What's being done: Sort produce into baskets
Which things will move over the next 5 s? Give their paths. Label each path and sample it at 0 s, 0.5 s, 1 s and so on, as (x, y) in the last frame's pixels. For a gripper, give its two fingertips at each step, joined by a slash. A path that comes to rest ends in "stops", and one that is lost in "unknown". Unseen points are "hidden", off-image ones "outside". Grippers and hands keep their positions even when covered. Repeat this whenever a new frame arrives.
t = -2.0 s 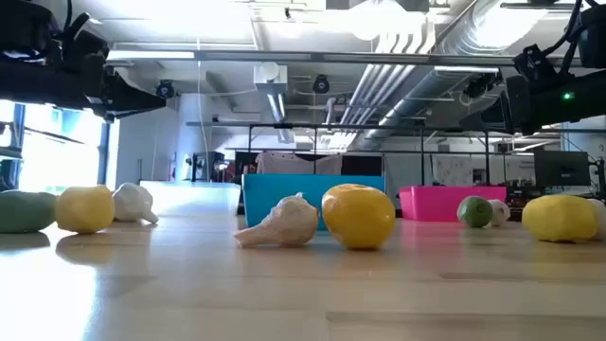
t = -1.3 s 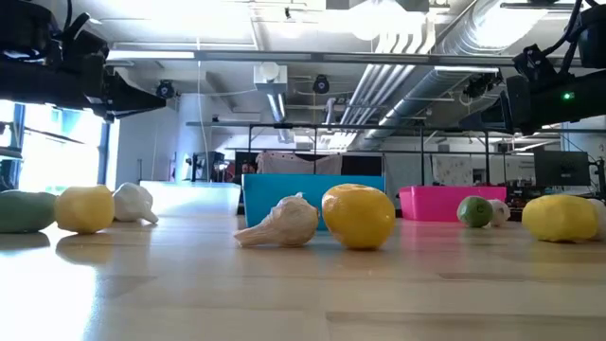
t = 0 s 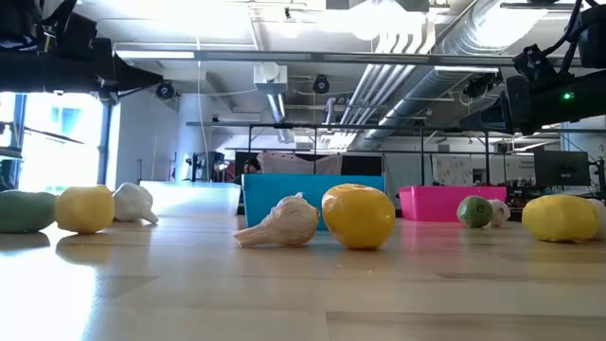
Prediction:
beige garlic bulb: (283, 224) (283, 224) (283, 224) (283, 224) (283, 224) (283, 224) (274, 223) (290, 135) hidden hidden hidden
robot's left gripper: (163, 78)/(163, 78) (178, 73)/(178, 73) (193, 89)/(193, 89) (196, 60)/(181, 50) (264, 142)/(251, 131) (310, 206)/(317, 200) (292, 233)/(292, 235) (304, 119)/(306, 114) (303, 174)/(305, 172) (302, 193)/(304, 190) (321, 134)/(322, 131)
robot's right gripper: (460, 124)/(460, 124) (460, 124)/(460, 124) (460, 124)/(460, 124) (460, 124)/(460, 124) (460, 124)/(460, 124) (460, 124)/(460, 124) (460, 124)/(460, 124) (460, 124)/(460, 124) (460, 124)/(460, 124) (460, 124)/(460, 124) (458, 111)/(458, 111)

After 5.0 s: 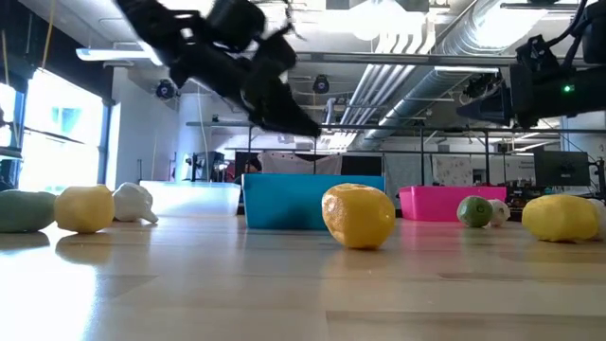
green lime: (475, 211) (475, 211) (475, 211) (475, 211) (470, 212) (461, 212) (460, 212) (459, 212) hidden hidden hidden
robot's left gripper: (321, 134)/(322, 131) (291, 102)/(291, 102) (287, 107)/(287, 106) (287, 109)/(287, 109) (287, 109)/(287, 109) (287, 109)/(287, 109) (286, 112)/(286, 111) (285, 118)/(285, 118) stops
robot's right gripper: (458, 111)/(458, 111) (458, 133)/(459, 135) (468, 167)/(478, 173) (463, 192)/(475, 187) (462, 214)/(473, 207) (458, 208)/(463, 206) (444, 172)/(447, 172) (449, 193)/(467, 194) (453, 222)/(464, 221) (429, 171)/(437, 172) (444, 204)/(453, 204)

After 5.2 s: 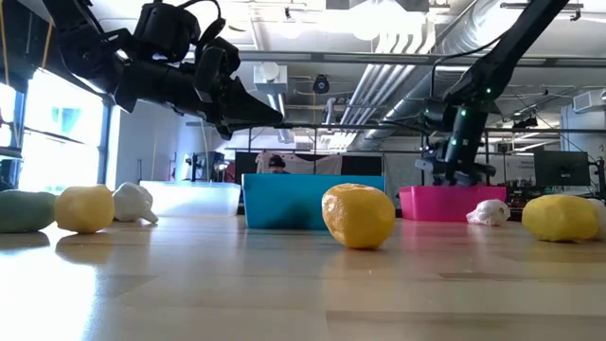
robot's left gripper: (284, 119)/(284, 119) (270, 123)/(270, 123) (227, 102)/(227, 102) (198, 118)/(198, 118) (191, 138)/(188, 134) (174, 172)/(162, 169) (181, 181)/(163, 178) (167, 207)/(144, 212) (149, 212)/(135, 214) (139, 209)/(139, 209) (178, 168)/(177, 168)
robot's right gripper: (438, 206)/(449, 206) (425, 160)/(436, 160) (421, 140)/(422, 140) (417, 123)/(417, 123) (412, 112)/(412, 112) (385, 106)/(385, 106) (367, 109)/(367, 109) (361, 123)/(361, 123) stops

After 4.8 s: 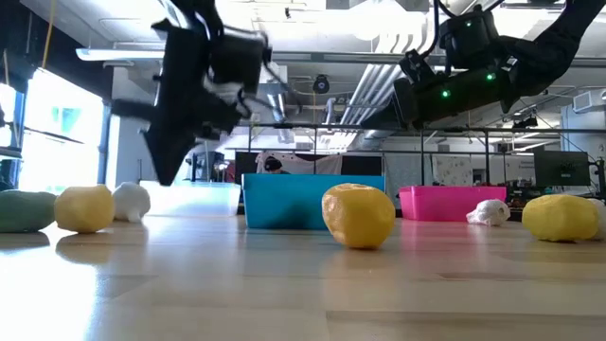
white garlic bulb: (131, 203) (129, 203) (128, 203) (120, 204) (110, 205) (130, 188) (202, 160) (265, 153) (287, 156) hidden hidden
robot's left gripper: (165, 184)/(165, 184) (169, 174)/(158, 174) (154, 198)/(123, 199) (140, 211)/(109, 215) (120, 220)/(107, 222) (148, 206)/(147, 206) (239, 142)/(239, 142) (304, 152)/(304, 152) (314, 148)/(314, 148) (313, 180)/(313, 180) (315, 156)/(317, 156)
robot's right gripper: (361, 127)/(361, 127) (362, 131)/(362, 131) (363, 133)/(363, 133) (364, 135)/(364, 135) (364, 135)/(364, 135) (364, 135)/(364, 135) (364, 135)/(364, 135) (364, 135)/(364, 135) (364, 135)/(364, 135) (364, 135)/(364, 135) (366, 140)/(367, 140)

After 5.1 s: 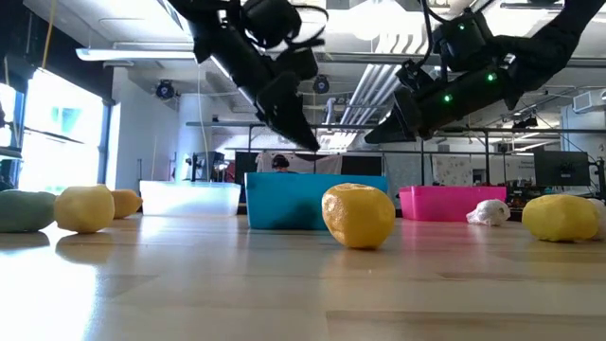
robot's left gripper: (318, 149)/(320, 148) (310, 88)/(310, 88) (281, 104)/(281, 104) (252, 145)/(252, 145) (251, 140)/(251, 139) (260, 159)/(259, 159) (272, 186)/(267, 192) (279, 194)/(274, 199) (277, 210)/(272, 216) (275, 157)/(275, 158) (210, 155)/(216, 155)
robot's right gripper: (365, 140)/(367, 141) (403, 144)/(408, 152) (421, 106)/(429, 116) (383, 116)/(386, 120) (380, 141)/(381, 141) stops

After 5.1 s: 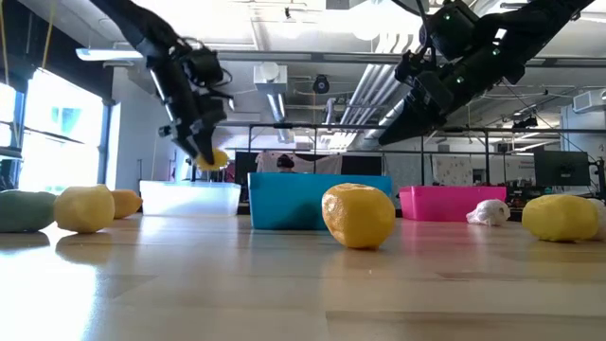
green mango: (21, 211) (21, 211) (21, 211) (21, 211) (21, 211) (21, 211) (21, 211) (21, 211) (21, 211) (95, 157) (158, 116)
pale yellow lemon: (85, 209) (85, 209) (85, 209) (85, 209) (85, 209) (85, 209) (85, 209) (85, 209) (85, 209) (118, 209) (147, 210)
robot's left gripper: (205, 164)/(211, 164) (209, 191)/(215, 191) (216, 182)/(225, 182) (238, 142)/(240, 142) (199, 103)/(198, 103) (73, 120)/(64, 111) (53, 160)/(24, 152) (41, 210)/(1, 215) (20, 227)/outside (95, 173)/(86, 166) (234, 108)/(233, 96)
robot's right gripper: (379, 143)/(379, 143) (375, 137)/(375, 137) (375, 137)/(375, 137) (372, 131)/(372, 131) (361, 105)/(361, 105) (360, 104)/(360, 104) (360, 104)/(360, 104) (360, 104)/(360, 104) (360, 104)/(360, 104) (361, 105)/(361, 105) (359, 99)/(359, 101)

